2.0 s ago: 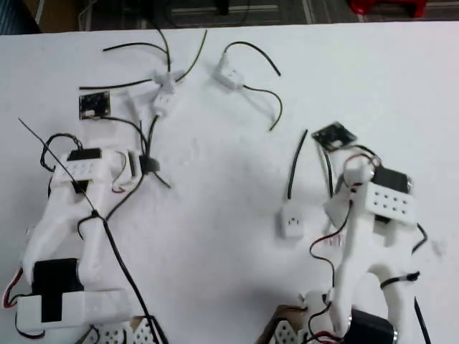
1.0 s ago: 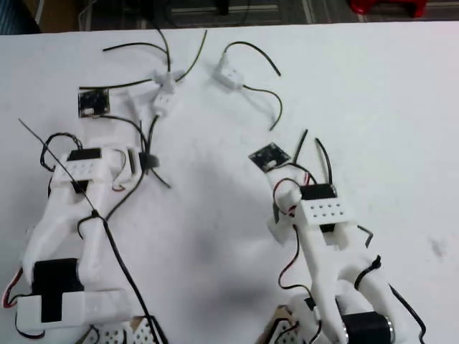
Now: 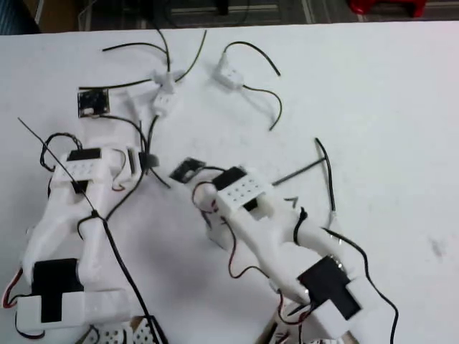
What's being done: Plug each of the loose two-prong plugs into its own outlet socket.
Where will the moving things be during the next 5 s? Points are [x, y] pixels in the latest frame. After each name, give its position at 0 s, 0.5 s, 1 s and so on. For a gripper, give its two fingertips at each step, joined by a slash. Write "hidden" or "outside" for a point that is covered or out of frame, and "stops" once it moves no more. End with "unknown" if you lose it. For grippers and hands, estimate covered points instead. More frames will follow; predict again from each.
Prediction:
white outlet socket with black cord: [234, 206] [224, 193] [235, 191] [235, 191] [231, 183] [230, 182] [232, 187] [229, 179] [217, 154] [206, 143] [159, 183]
left gripper: [158, 162]/[118, 164] [158, 162]/[118, 164] [158, 161]/[118, 164] [158, 161]/[118, 164] [158, 159]/[118, 163] [158, 158]/[118, 162] [158, 158]/[118, 162] [156, 157]/[116, 162] [142, 154]/[101, 162] [114, 149]/[74, 165] [85, 150]/[47, 169]
right gripper: [216, 236]/[231, 199] [197, 224]/[219, 186] [237, 183]/[255, 160] [240, 229]/[245, 181] [248, 202]/[251, 172] [243, 193]/[247, 172] [228, 197]/[236, 176] [216, 184]/[230, 169] [205, 157]/[227, 147] [191, 145]/[218, 138] [145, 188]/[172, 179]

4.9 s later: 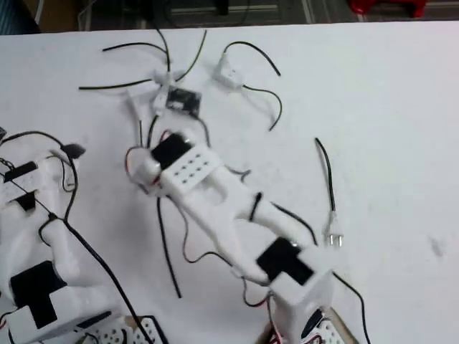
white outlet socket with black cord: [158, 181] [163, 192] [166, 196] stops
white two-prong plug with black cord: [334, 226] [334, 226] [334, 226] hidden hidden [334, 226] [332, 224] [317, 207] [275, 176] [185, 187] [96, 199]
right gripper: [146, 186]/[171, 177] [144, 197]/[177, 186] [161, 161]/[192, 150] [229, 143]/[258, 133] [298, 176]/[326, 166] [320, 227]/[346, 218] [314, 240]/[340, 229] [311, 223]/[326, 215] [268, 190]/[283, 178] [183, 203]/[195, 186] [98, 216]/[106, 193]

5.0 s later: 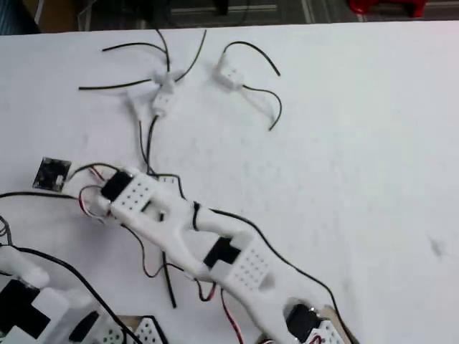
white two-prong plug with black cord: [96, 199] [102, 186] [102, 186] [102, 186] [102, 186] [102, 184] [102, 182] [102, 180] [103, 178] [103, 179] [114, 184]
left gripper: outside [6, 194]/[0, 222] [53, 157]/[14, 176] [112, 154]/[68, 154] [99, 199]/[77, 161] [110, 206]/[93, 163] [110, 205]/[95, 166] [109, 204]/[96, 168] [109, 203]/[98, 170] [108, 194]/[100, 172] [116, 194]/[112, 179]
right gripper: [98, 216]/[106, 193] [90, 196]/[103, 170] [202, 113]/[220, 99] [295, 156]/[312, 143] [303, 205]/[318, 193] [296, 203]/[311, 191] stops

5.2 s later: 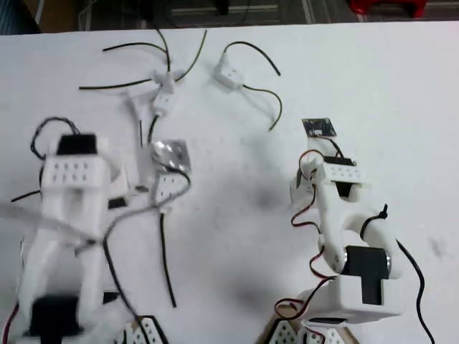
white two-prong plug with black cord: [126, 189] [145, 163] [116, 148] [60, 167] [61, 174] [131, 174] hidden hidden [171, 175] [172, 173] [175, 172]
left gripper: [125, 200]/[123, 184] [149, 170]/[140, 158] [129, 143]/[108, 146] [80, 153]/[50, 167] [82, 159]/[49, 176] [139, 176]/[122, 173] [163, 182]/[148, 173] [171, 181]/[155, 172] [179, 179]/[162, 171] [182, 178]/[165, 170] [183, 177]/[167, 169]
right gripper: [294, 203]/[310, 191] [293, 203]/[309, 191] [293, 203]/[309, 191] [281, 186]/[296, 175] [220, 136]/[237, 126] [153, 158]/[162, 148] [112, 199]/[119, 189] [132, 177]/[138, 168] [165, 141]/[171, 131] [180, 127]/[187, 117] [190, 118]/[199, 108]

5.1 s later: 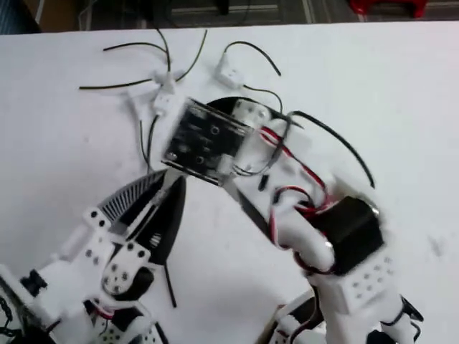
white two-prong plug with black cord: [175, 171] [179, 167] hidden [179, 167] [177, 170] [175, 173] [138, 157] [97, 139] [80, 141] [63, 148] [55, 147]
left gripper: [184, 177]/[167, 169] [184, 177]/[168, 169] [183, 178]/[166, 170] [183, 178]/[166, 169] [183, 178]/[166, 170] [183, 178]/[166, 170] [146, 162]/[129, 158] [105, 141]/[89, 140] [91, 136]/[75, 138] [76, 141]/[59, 144] [68, 140]/[52, 144]
right gripper: [191, 117]/[202, 107] [197, 93]/[203, 85] [173, 128]/[178, 119] [219, 90]/[229, 81] [211, 110]/[221, 102] [204, 131]/[214, 122] [228, 147]/[238, 137] [237, 160]/[249, 149] [193, 177]/[207, 166] [165, 191]/[182, 178] [155, 197]/[176, 183]

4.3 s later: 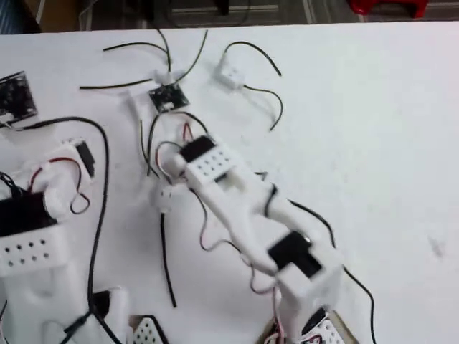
white outlet socket with black cord: [166, 196] hidden hidden hidden hidden [184, 205] stops
white two-prong plug with black cord: [66, 148] [58, 147] [50, 146] [45, 145] [45, 145] [48, 148] [63, 158] [105, 163] [146, 181] [179, 193] [177, 193]
left gripper: [80, 141]/[62, 144] [71, 141]/[55, 144] [63, 140]/[47, 144] [58, 139]/[42, 144] [58, 139]/[42, 144] [62, 140]/[45, 145] [79, 147]/[61, 154] [125, 161]/[106, 156] [156, 182]/[144, 173] [189, 198]/[178, 185] [186, 198]/[175, 185]
right gripper: [169, 188]/[184, 176] [159, 195]/[179, 181] [149, 201]/[173, 186] [148, 205]/[171, 190] [158, 207]/[175, 191] [176, 203]/[188, 187] [222, 170]/[237, 158] [270, 197]/[285, 188] [289, 234]/[301, 223] stops

